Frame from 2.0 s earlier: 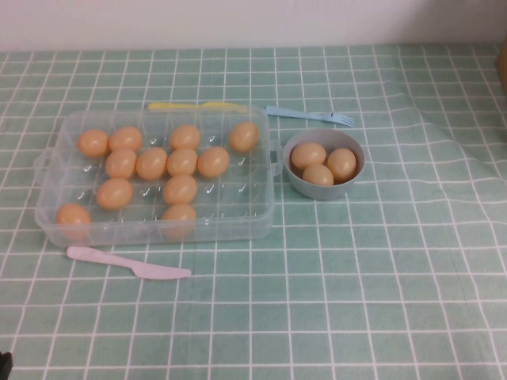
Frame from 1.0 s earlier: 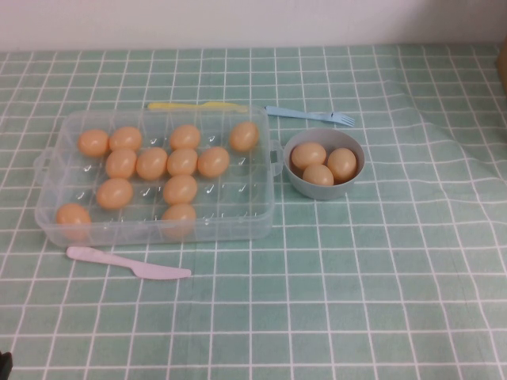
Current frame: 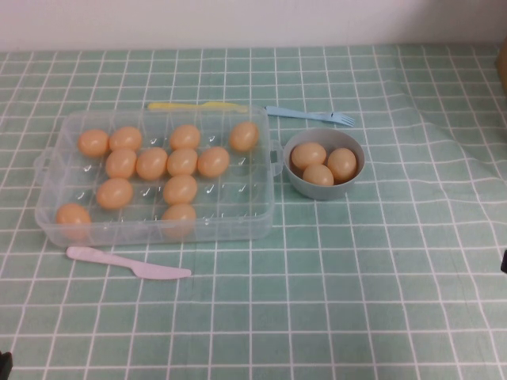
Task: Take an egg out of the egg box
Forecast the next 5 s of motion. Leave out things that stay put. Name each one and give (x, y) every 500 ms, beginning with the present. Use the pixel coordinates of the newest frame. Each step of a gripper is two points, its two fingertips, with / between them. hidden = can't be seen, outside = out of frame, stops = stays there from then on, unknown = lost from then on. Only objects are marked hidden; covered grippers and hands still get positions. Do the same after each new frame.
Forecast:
robot's right gripper: outside (440, 162)/(440, 162) (294, 160)/(294, 160) (209, 182)/(215, 180) (188, 167)/(218, 166) (177, 188)/(206, 190) (164, 204)/(202, 205) (156, 210)/(196, 209) (155, 209)/(194, 208) (156, 211)/(195, 209) (165, 215)/(203, 211)

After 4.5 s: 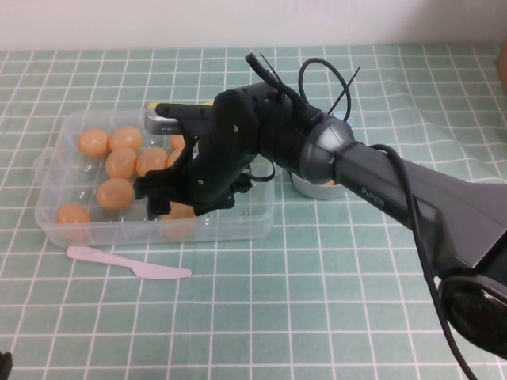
brown egg: (178, 221) (181, 223) (178, 225) (177, 226) (176, 226) (175, 225) (175, 224) (176, 225) (200, 208) (260, 164) (321, 120)
robot's right gripper: (156, 211)/(195, 209) (165, 215)/(203, 211) (158, 214)/(197, 211) (163, 219)/(197, 217) (164, 216)/(191, 214) (162, 215)/(195, 214) (157, 216)/(197, 215) (161, 217)/(192, 215) (163, 211)/(191, 208) (199, 139)/(229, 135) (312, 101)/(341, 96)

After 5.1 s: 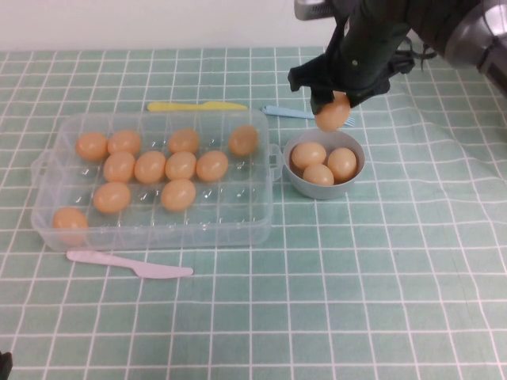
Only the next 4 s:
brown egg: (333, 112) (332, 140) (329, 145) (326, 150) stops
robot's right gripper: (318, 107)/(347, 102) (322, 146)/(349, 143) (317, 148)/(354, 144) (315, 93)/(344, 90) (428, 173)/(429, 173) (477, 261)/(477, 261) outside outside outside

